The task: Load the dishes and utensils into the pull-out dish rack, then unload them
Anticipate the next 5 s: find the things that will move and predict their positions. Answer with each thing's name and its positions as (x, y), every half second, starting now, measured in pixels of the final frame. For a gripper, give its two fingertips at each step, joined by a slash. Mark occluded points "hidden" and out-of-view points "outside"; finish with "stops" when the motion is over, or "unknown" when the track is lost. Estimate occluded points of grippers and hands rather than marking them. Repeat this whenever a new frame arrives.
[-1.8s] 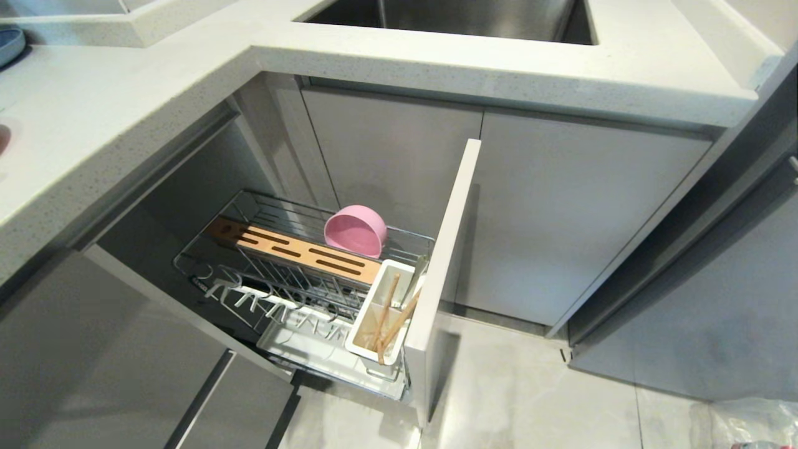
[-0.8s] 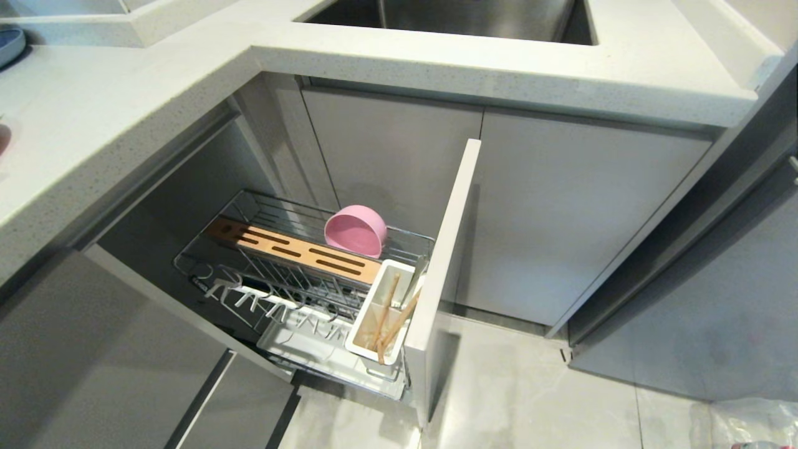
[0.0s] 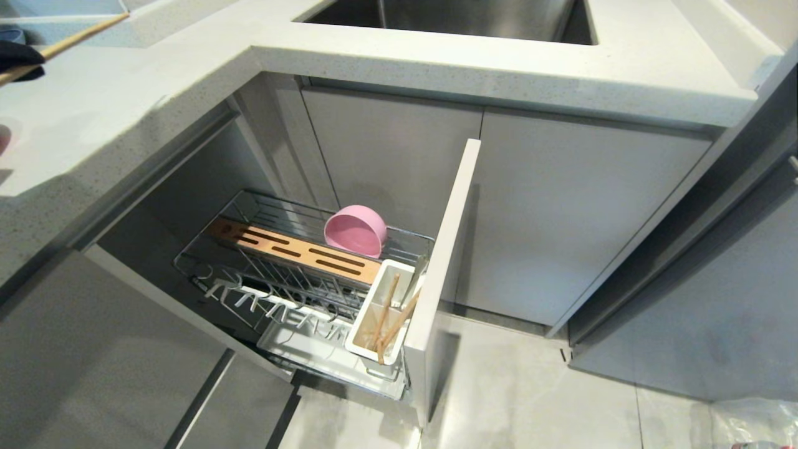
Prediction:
wooden chopstick: (22, 66) (163, 182) (235, 255) (300, 314) (323, 326) (324, 329) (319, 329) (322, 332) (332, 339) (341, 342) (354, 343)
robot's left gripper: (43, 66)/(44, 62) (211, 166)/(212, 164) (281, 244)/(283, 243) (323, 305)/(326, 304) (343, 316)/(346, 315) (349, 318)/(352, 317) (339, 315)/(342, 314) (336, 319)/(339, 318) (343, 331)/(346, 330) (348, 338)/(351, 336) (356, 342)/(359, 340)

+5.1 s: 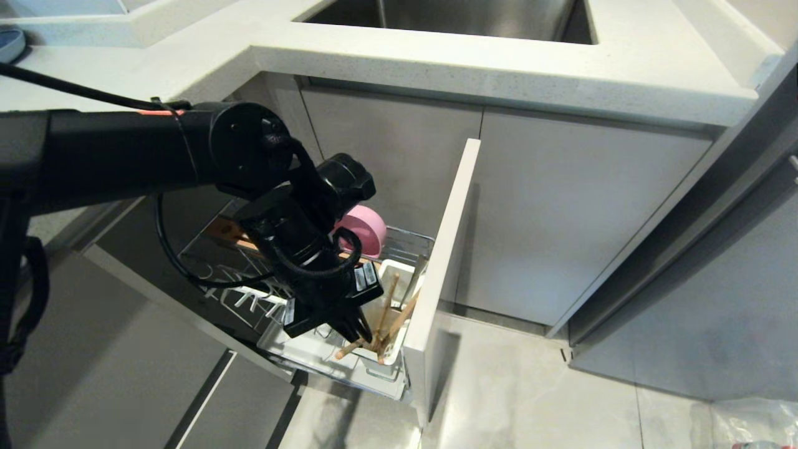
wooden chopstick: (358, 343) (364, 342) (369, 343) (378, 346) stops
robot's left gripper: (362, 338)/(365, 337) (368, 336)/(371, 335) (369, 340)/(372, 339) (355, 347)/(385, 332) (339, 343)/(393, 314) (327, 310)/(363, 291) (292, 242)/(293, 241) (138, 116)/(139, 115) outside outside outside

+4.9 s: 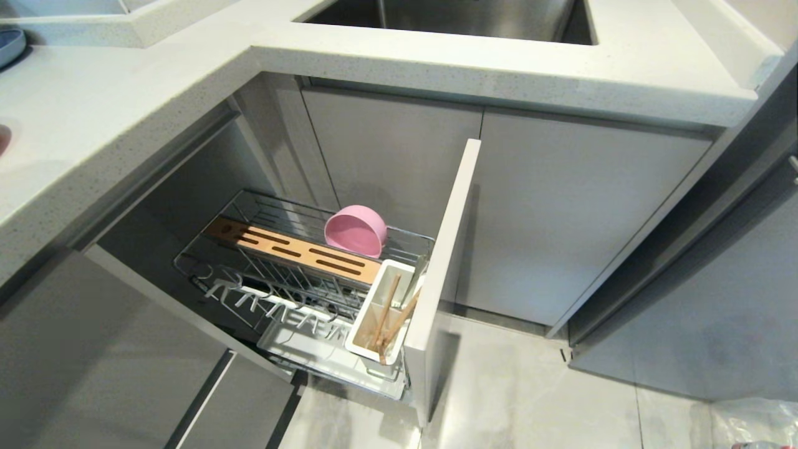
metal fork: hidden hidden hidden hidden hidden hidden hidden hidden hidden (120, 117) (259, 232)
robot's left gripper: outside outside outside outside outside outside outside outside outside (163, 108)/(165, 105) (305, 231)/(307, 230)

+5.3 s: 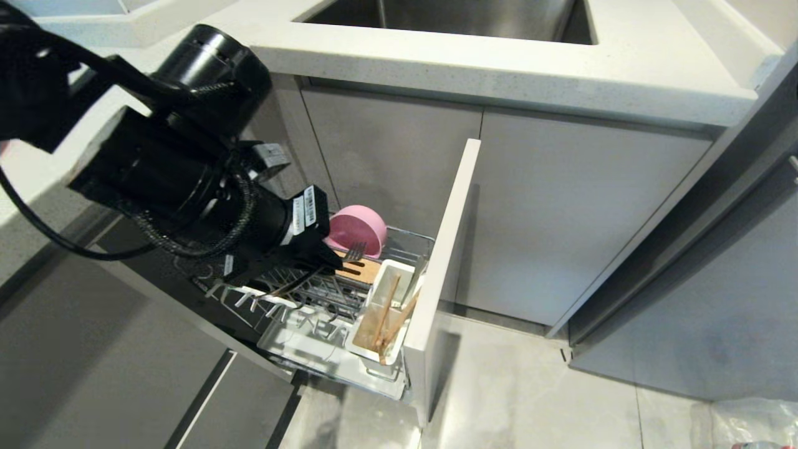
metal fork: (315, 273) (335, 282) (354, 291) (368, 298) (372, 302) (378, 308) (382, 314) (384, 304) (385, 293) (387, 301) (388, 309)
robot's left gripper: (332, 265)/(335, 263) (359, 279)/(361, 278) (375, 298)/(378, 297) (378, 295)/(380, 294) (380, 299)/(382, 298) (383, 303)/(385, 302) (386, 306)/(387, 305) (385, 290)/(386, 289) (392, 293)/(393, 293) (393, 300)/(394, 300) (392, 303)/(393, 302)

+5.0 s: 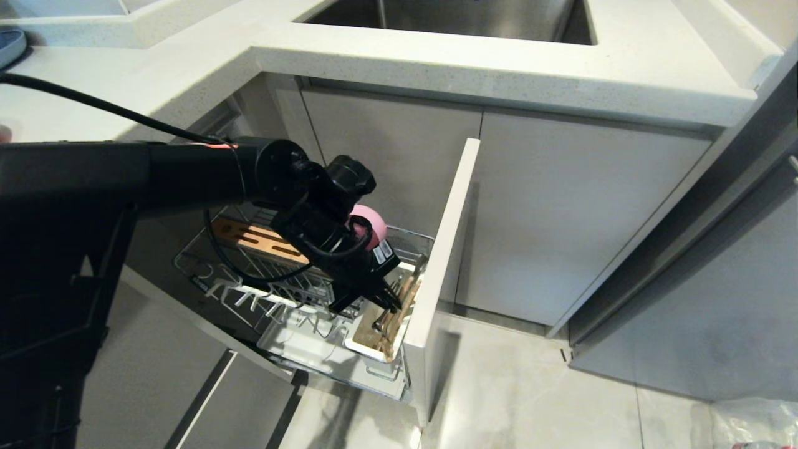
metal fork: (388, 309) (384, 299) (379, 289) (377, 286) (372, 287) (368, 286) (363, 279) (359, 277) (363, 284) (368, 292) (373, 300)
robot's left gripper: (392, 303)/(393, 302) (390, 298)/(391, 298) (388, 284)/(389, 284) (386, 288)/(387, 288) (382, 287)/(383, 287) (382, 289)/(383, 288) (378, 280)/(379, 279) (374, 275)/(375, 274) (379, 284)/(380, 283) (385, 296)/(386, 295) (386, 302)/(387, 302)

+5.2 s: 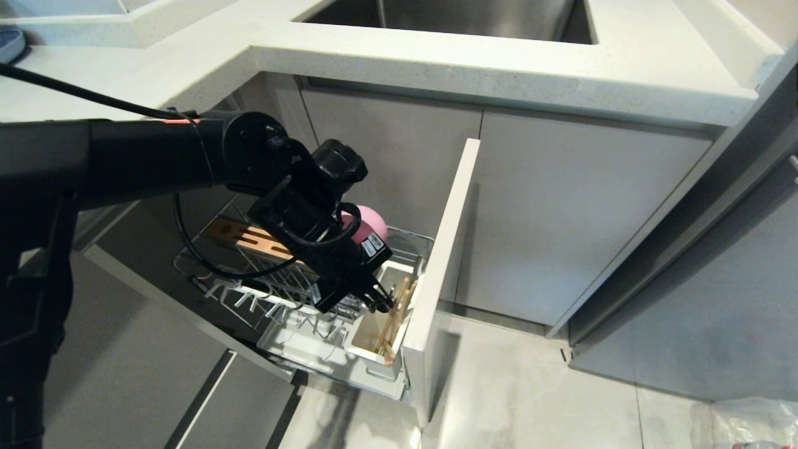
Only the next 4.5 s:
metal fork: (375, 303) (376, 307) (376, 312) (376, 316) (374, 323) stops
robot's left gripper: (386, 304)/(387, 303) (387, 306)/(388, 306) (386, 306)/(387, 305) (378, 312)/(395, 297) (365, 318)/(406, 283) (353, 309)/(405, 263) (340, 280)/(380, 243) (315, 206)/(316, 205) (160, 125)/(161, 124) outside

